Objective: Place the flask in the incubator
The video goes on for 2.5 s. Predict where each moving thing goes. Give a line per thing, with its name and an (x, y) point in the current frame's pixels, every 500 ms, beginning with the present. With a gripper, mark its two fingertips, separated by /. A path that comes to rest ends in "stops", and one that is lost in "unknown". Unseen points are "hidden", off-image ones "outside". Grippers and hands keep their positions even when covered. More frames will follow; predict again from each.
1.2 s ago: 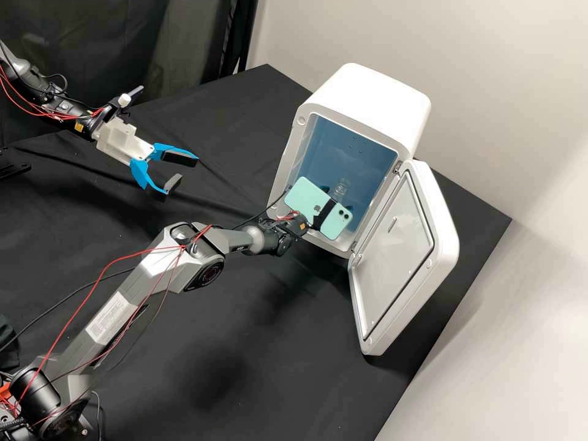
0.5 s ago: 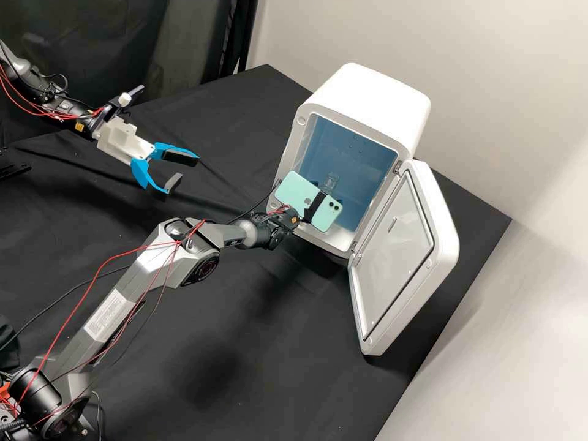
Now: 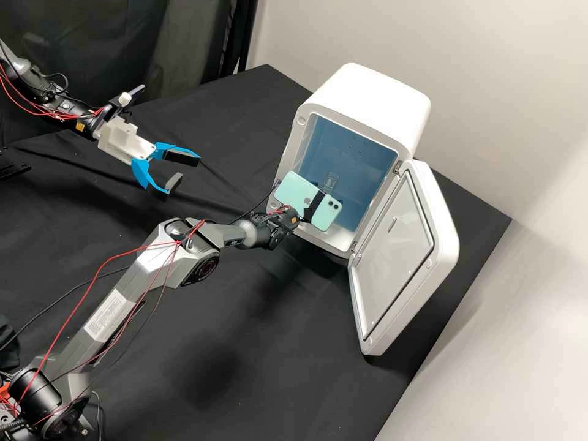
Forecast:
right gripper: (320, 188)/(341, 202) (314, 185)/(345, 206) (309, 181)/(350, 209) (309, 179)/(352, 209) (309, 176)/(355, 209) (309, 166)/(358, 202)

